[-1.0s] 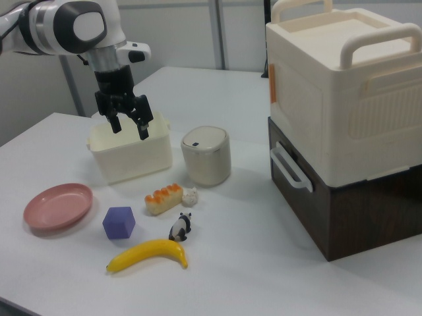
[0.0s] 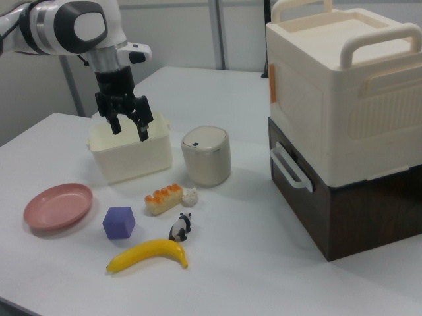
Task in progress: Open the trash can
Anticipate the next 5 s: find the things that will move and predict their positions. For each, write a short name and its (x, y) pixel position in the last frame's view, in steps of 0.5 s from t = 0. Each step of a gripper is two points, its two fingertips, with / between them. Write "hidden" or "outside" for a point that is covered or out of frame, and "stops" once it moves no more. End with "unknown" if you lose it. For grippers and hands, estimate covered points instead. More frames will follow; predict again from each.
gripper: (145, 140)/(120, 134) (147, 139)/(119, 135) (145, 140)/(122, 137) (134, 142)/(134, 142) (139, 136)/(139, 136) (160, 119)/(159, 119) (178, 124)/(178, 124) (188, 133)/(188, 133) (194, 138)/(194, 138) stops

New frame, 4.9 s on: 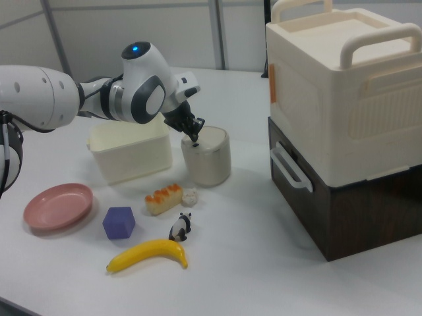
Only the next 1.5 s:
gripper: (197, 140)/(196, 140) (193, 138)/(193, 138) (169, 130)/(169, 130) (144, 130)/(143, 130)

